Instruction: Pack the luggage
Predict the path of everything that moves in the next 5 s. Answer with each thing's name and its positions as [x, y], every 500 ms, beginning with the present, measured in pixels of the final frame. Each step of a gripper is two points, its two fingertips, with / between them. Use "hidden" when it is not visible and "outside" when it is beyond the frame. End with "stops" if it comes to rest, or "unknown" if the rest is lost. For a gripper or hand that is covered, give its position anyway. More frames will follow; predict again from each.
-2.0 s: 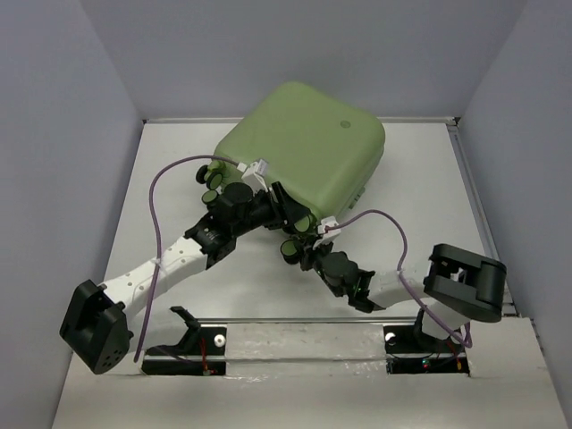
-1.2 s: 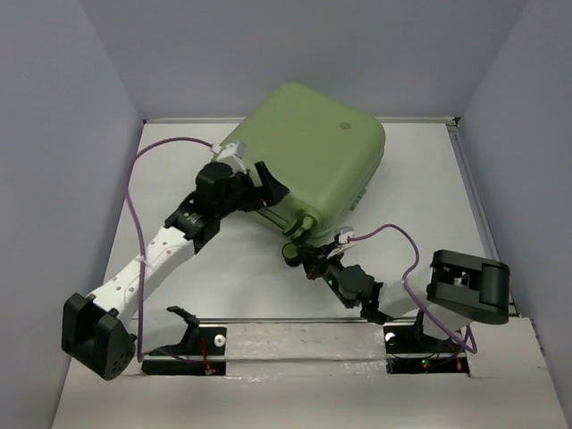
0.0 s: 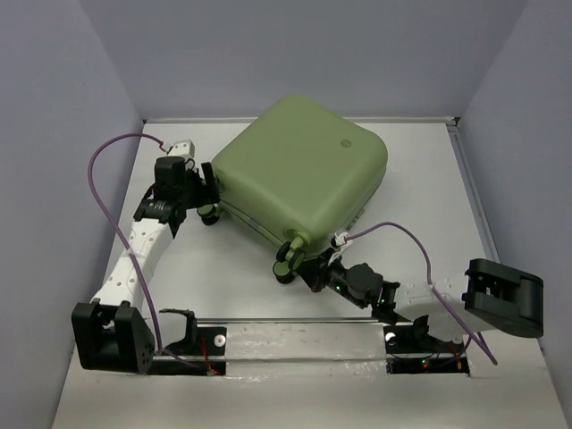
green hard-shell suitcase: [299, 178] [300, 178] [301, 176] [308, 166] [312, 163] [315, 160] [323, 164] [321, 169] [319, 171] [319, 171] [303, 162]
robot's left gripper: [192, 194]/[218, 191] [189, 190]/[219, 187] [201, 187]/[219, 187] [225, 184]/[237, 185] [241, 187]/[253, 188] [251, 191]/[266, 193] [263, 199]/[276, 197] [258, 206]/[269, 202] [262, 213]/[273, 209] [262, 214]/[273, 210] [271, 218]/[282, 214]
robot's right gripper: [291, 267]/[291, 267] [299, 264]/[299, 264] [302, 262]/[302, 262] [323, 244]/[323, 244] [341, 233]/[341, 233] [330, 235]/[330, 235] [276, 229]/[276, 229] [245, 234]/[246, 234] [269, 260]/[291, 244] [364, 171]/[393, 177] [343, 139]/[366, 142]

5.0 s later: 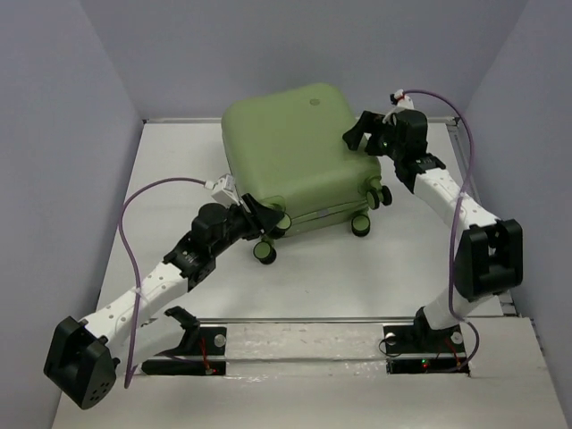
green hard-shell suitcase: [301, 161] [303, 155] [305, 154] [307, 153] stops
robot's left gripper: [272, 218]/[283, 214] [301, 217]/[312, 214] [305, 218]/[316, 215] [308, 218]/[318, 216] [320, 215]/[320, 215] [301, 218]/[319, 218] [312, 223]/[332, 224] [315, 221]/[333, 219] [318, 218]/[331, 211] stops
robot's right gripper: [341, 136]/[363, 139] [311, 123]/[330, 121] [332, 221]/[332, 221] [310, 246]/[317, 241] [305, 235]/[314, 230] [307, 232]/[315, 227] [307, 229]/[316, 224] [307, 229]/[316, 224] [308, 229]/[316, 224] [308, 229]/[316, 224] [311, 233]/[320, 229]

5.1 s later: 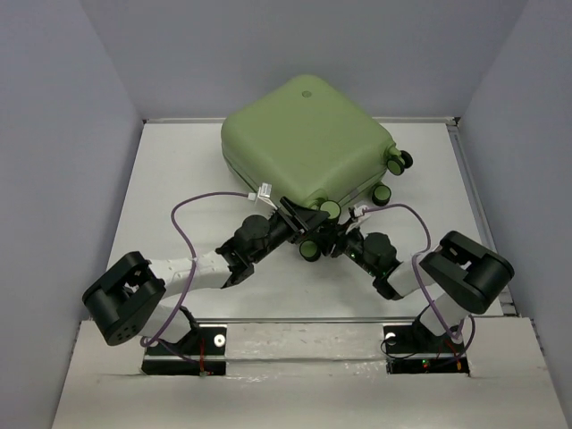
robot's left gripper: [321, 219]/[328, 212] [320, 217]/[327, 210] [323, 215]/[331, 208] [323, 219]/[335, 209] [318, 210]/[329, 203] [289, 228]/[299, 226] [291, 244]/[301, 244] [303, 232]/[314, 233] [303, 229]/[309, 230] [308, 230]/[308, 230] [288, 230]/[288, 230]
robot's right gripper: [311, 232]/[319, 228] [307, 230]/[307, 230] [298, 233]/[298, 233] [281, 268]/[297, 257] [309, 234]/[336, 228] [325, 224]/[355, 219] [314, 219]/[339, 208] [315, 219]/[331, 211] [313, 221]/[329, 212] [313, 221]/[328, 213] [317, 226]/[332, 219]

